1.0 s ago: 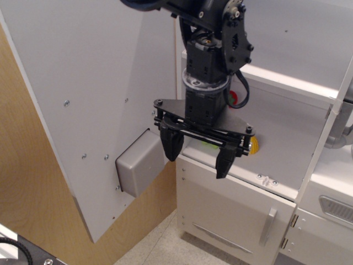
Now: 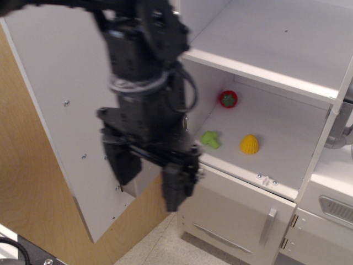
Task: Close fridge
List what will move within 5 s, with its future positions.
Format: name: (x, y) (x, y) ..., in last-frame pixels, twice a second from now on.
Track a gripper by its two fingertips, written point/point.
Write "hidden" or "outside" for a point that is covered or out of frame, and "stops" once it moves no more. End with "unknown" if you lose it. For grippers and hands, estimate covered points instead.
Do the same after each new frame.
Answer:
white upper fridge door: (102, 95) (102, 95) (102, 95) (102, 95) (102, 95) (102, 95) (101, 94) (129, 100) (208, 105) (237, 101) (255, 97)
black two-finger gripper: (125, 185)/(172, 211) (47, 206)/(92, 241) (0, 192)/(26, 230) (0, 159)/(12, 194) (0, 125)/(3, 155) (0, 109)/(4, 136) (0, 99)/(6, 124) (19, 128)/(58, 145) (112, 146)/(156, 161) (165, 118)/(210, 126) (206, 88)/(253, 91)

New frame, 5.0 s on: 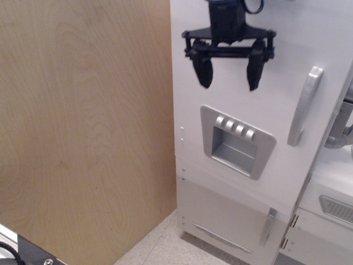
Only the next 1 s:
black two-finger gripper: (206, 88)/(253, 91) (218, 74)/(264, 74) (224, 66)/(269, 65)

